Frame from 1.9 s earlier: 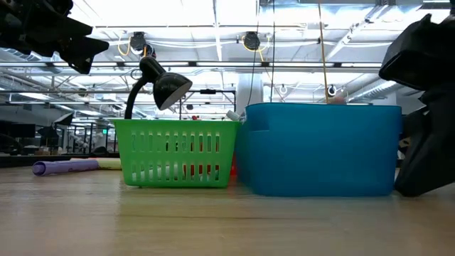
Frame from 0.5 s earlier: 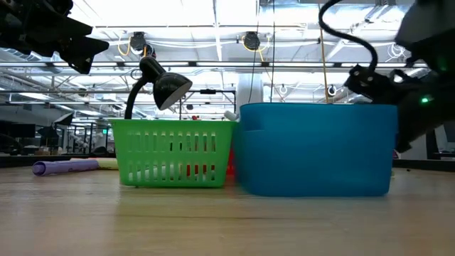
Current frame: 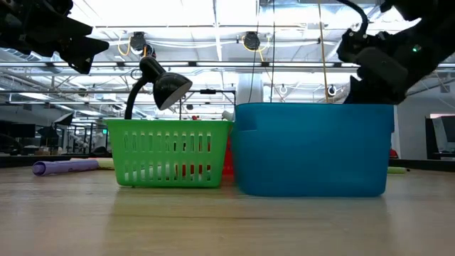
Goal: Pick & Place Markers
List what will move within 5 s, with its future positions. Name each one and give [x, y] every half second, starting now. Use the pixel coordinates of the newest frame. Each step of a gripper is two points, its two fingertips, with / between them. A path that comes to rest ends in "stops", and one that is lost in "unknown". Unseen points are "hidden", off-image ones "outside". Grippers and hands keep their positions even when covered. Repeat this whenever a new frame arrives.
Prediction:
light green marker: [380, 170] [384, 169] [385, 169] [388, 169] hidden [309, 60] [270, 70] [206, 87] [203, 85] [213, 80] hidden
robot's right gripper: [322, 134]/[322, 134] [365, 150]/[369, 146] [369, 186]/[377, 183] [383, 191]/[386, 189] [346, 171]/[347, 171] [295, 93]/[295, 95] [235, 46]/[235, 48] [183, 93]/[184, 94] [206, 94]/[207, 94] [211, 87]/[212, 87] [278, 110]/[279, 112]

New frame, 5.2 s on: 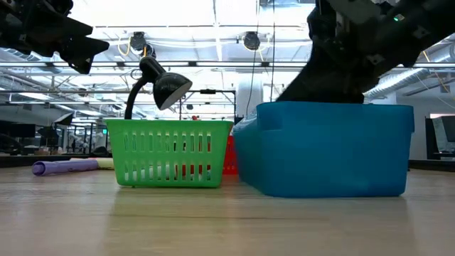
brown and white marker: hidden hidden hidden hidden hidden hidden hidden hidden hidden [320, 112] [306, 80]
robot's right gripper: [273, 117]/[277, 122] [260, 48]/[258, 63] [327, 102]/[329, 103] [334, 148]/[336, 147] [329, 180]/[331, 177] [339, 195]/[339, 194] [340, 195]/[340, 195] [340, 195]/[341, 195] [338, 194]/[338, 193] [319, 132]/[319, 132] [292, 83]/[292, 85]

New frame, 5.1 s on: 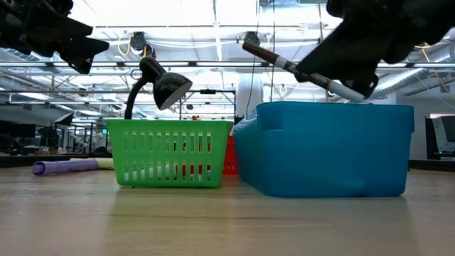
blue plastic bin: [324, 149] [324, 149] [324, 149] [324, 149] [324, 149] [324, 149] [321, 149] [318, 149] [315, 149] [307, 149] [307, 149]
robot's right gripper: [292, 87]/[292, 89] [301, 98]/[300, 106] [292, 53]/[287, 61] [428, 82]/[427, 82] [414, 174]/[414, 174] [375, 188]/[375, 188] [357, 171]/[357, 171] [356, 171]/[356, 171] [359, 161]/[359, 161] [356, 160]/[356, 160] [379, 180]/[379, 180]

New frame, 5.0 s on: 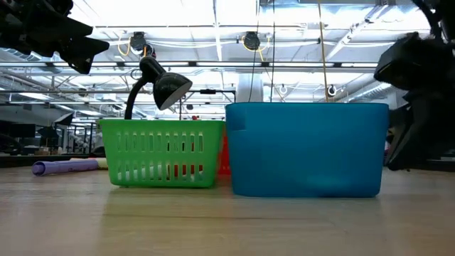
yellow marker: hidden hidden hidden hidden hidden hidden hidden hidden hidden [73, 65] [182, 55]
robot's left gripper: [107, 44]/[92, 32] [107, 43]/[92, 31] [111, 14]/outside [105, 65]/[94, 46] outside outside outside outside outside [90, 57]/[90, 56] [187, 53]/[187, 53]
robot's right gripper: [379, 180]/[379, 180] [340, 83]/[340, 83] [347, 51]/[347, 51] [344, 35]/[344, 35] [350, 59]/[350, 59] [354, 58]/[354, 58] [354, 69]/[354, 69] [355, 73]/[355, 73] [355, 75]/[355, 75] stops

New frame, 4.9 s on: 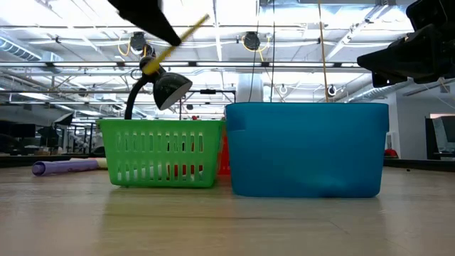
yellow marker: [176, 44] [207, 97] hidden hidden hidden hidden hidden hidden hidden hidden hidden
robot's left gripper: [179, 44]/[178, 44] [209, 94]/[209, 95] [233, 121]/[233, 121] [233, 120]/[234, 121] [158, 86]/[156, 79] outside outside outside outside outside outside
robot's right gripper: [355, 76]/[355, 76] [355, 81]/[355, 81] [355, 84]/[355, 84] [355, 84]/[355, 84] [356, 87]/[356, 87] stops

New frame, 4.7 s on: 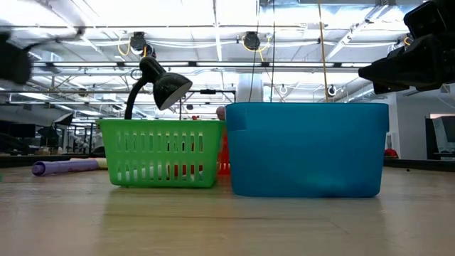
yellow marker: hidden hidden [182, 27] [223, 69] [242, 117] hidden hidden hidden hidden hidden hidden
bright green marker: [1, 178] [8, 180] [11, 182] [11, 182] [11, 182] [11, 182] [12, 181] [12, 179] [13, 177] [9, 176] [2, 176]
robot's left gripper: outside [71, 66]/[71, 65] [191, 17]/[190, 17] [228, 60]/[228, 60] [245, 110]/[245, 110] [237, 118]/[237, 118] [213, 94]/[211, 92] [44, 87]/[28, 82] outside outside outside

